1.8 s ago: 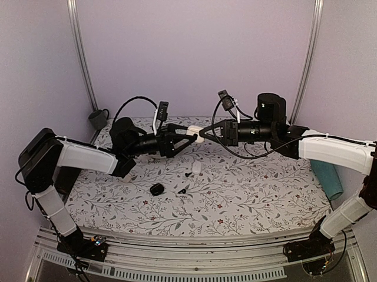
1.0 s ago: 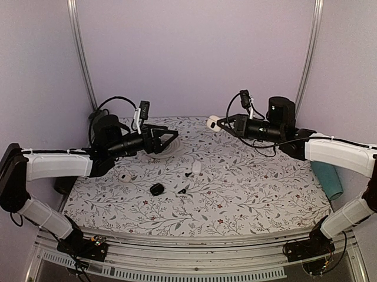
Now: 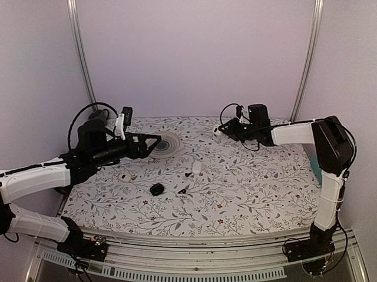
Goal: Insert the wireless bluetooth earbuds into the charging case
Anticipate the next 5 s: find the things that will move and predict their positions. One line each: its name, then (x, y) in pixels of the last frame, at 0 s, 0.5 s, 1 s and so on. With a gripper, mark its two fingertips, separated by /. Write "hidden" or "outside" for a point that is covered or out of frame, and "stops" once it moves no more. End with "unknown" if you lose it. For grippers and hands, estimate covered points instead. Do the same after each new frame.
small cream earbud case: (217, 132) (219, 134) (224, 135) (226, 137) (227, 138) (227, 138) (227, 138) hidden hidden hidden hidden
robot's left gripper: (147, 137)/(160, 138) (143, 137)/(157, 137) (144, 138)/(158, 138) (145, 136)/(159, 136) (145, 136)/(159, 136) (146, 137)/(161, 137) (148, 139)/(163, 139) (151, 141)/(166, 142) (152, 145)/(167, 145) stops
robot's right gripper: (220, 128)/(223, 130) (221, 130)/(223, 133) (224, 133)/(227, 135) (228, 134)/(230, 136) (228, 134)/(231, 137) (229, 132)/(237, 137) (233, 121)/(248, 130) (230, 132)/(246, 139) (206, 153)/(224, 156) (198, 159)/(210, 160) (197, 164)/(208, 165)

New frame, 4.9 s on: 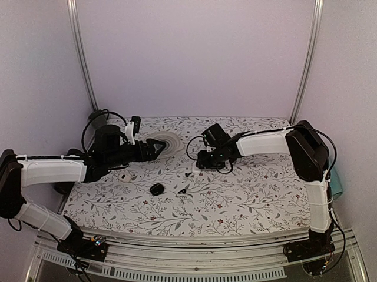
white oval charging case: (197, 167) (197, 167) hidden hidden hidden (193, 140) (192, 143) (190, 145) (191, 146) (189, 142) (187, 136)
robot's left gripper: (150, 146)/(165, 145) (150, 146)/(165, 145) (150, 146)/(165, 144) (151, 146)/(166, 145) (162, 141)/(170, 143) (176, 139)/(176, 145) (186, 142)/(184, 148) (189, 146)/(188, 150) (190, 146)/(190, 149) (188, 144)/(187, 147) (185, 138)/(185, 140)
robot's right gripper: (197, 165)/(208, 165) (194, 166)/(202, 166) (192, 168)/(199, 168) (195, 168)/(199, 168) (195, 147)/(198, 146) (196, 148)/(198, 145) (194, 150)/(196, 147) (194, 151)/(195, 148) (195, 152)/(195, 149) (193, 151)/(196, 144) (196, 137)/(201, 134)

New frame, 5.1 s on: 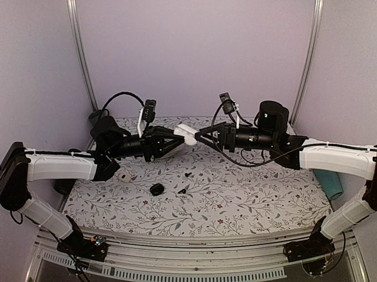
white oval charging case: (186, 135) (186, 134) (186, 134) (187, 134) (186, 133) (185, 131) (184, 128) (183, 125) (182, 122) (180, 123) (180, 124)
robot's left gripper: (184, 137)/(184, 140) (184, 137)/(183, 140) (184, 137)/(183, 140) (184, 136)/(183, 141) (181, 134)/(181, 141) (180, 133)/(179, 141) (179, 131)/(178, 139) (178, 128)/(177, 135) stops
robot's right gripper: (196, 135)/(201, 132) (198, 132)/(201, 130) (194, 135)/(195, 134) (195, 136)/(195, 135) (197, 128)/(198, 128) (195, 128)/(196, 128) (195, 125)/(196, 124) (191, 125)/(192, 125) (191, 123)/(192, 123) (189, 125)/(190, 125) (188, 126)/(190, 126)

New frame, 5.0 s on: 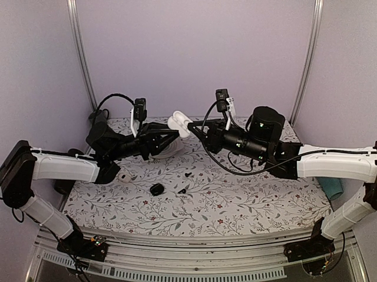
white oval charging case: (180, 124) (180, 126) (178, 127) (176, 127) (173, 126) (170, 126) stops
robot's left gripper: (179, 129)/(179, 133) (179, 132)/(178, 135) (176, 132)/(175, 136) (173, 131)/(172, 134) (169, 129)/(168, 132) (167, 131)/(167, 134) stops
robot's right gripper: (188, 126)/(190, 126) (187, 127)/(191, 125) (187, 129)/(193, 126) (205, 125)/(212, 123) (227, 136)/(237, 138) (247, 151)/(252, 153) (251, 162)/(255, 163) (249, 163)/(253, 164) (239, 166)/(244, 167) (242, 159)/(249, 160) (236, 153)/(244, 155)

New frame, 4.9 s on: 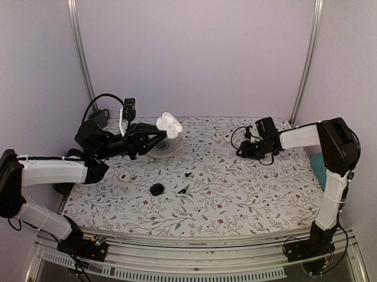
robot's right gripper: (237, 153)/(245, 154) (235, 159)/(243, 160) (233, 167)/(241, 169) (234, 161)/(241, 162) (232, 166)/(238, 167) (233, 166)/(239, 167) (234, 166)/(240, 167) (235, 166)/(241, 167) (237, 167)/(243, 168) stops

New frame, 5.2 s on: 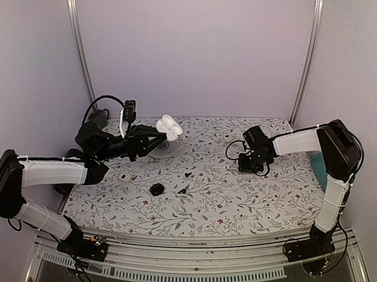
robot's right gripper: (239, 169)/(244, 170) (240, 168)/(244, 168) (244, 170)/(248, 171) (235, 157)/(239, 158) (229, 161)/(233, 162) (233, 167)/(237, 168) (243, 166)/(247, 167) (243, 163)/(249, 163) (238, 165)/(248, 164) (234, 163)/(244, 163) (236, 165)/(245, 165)

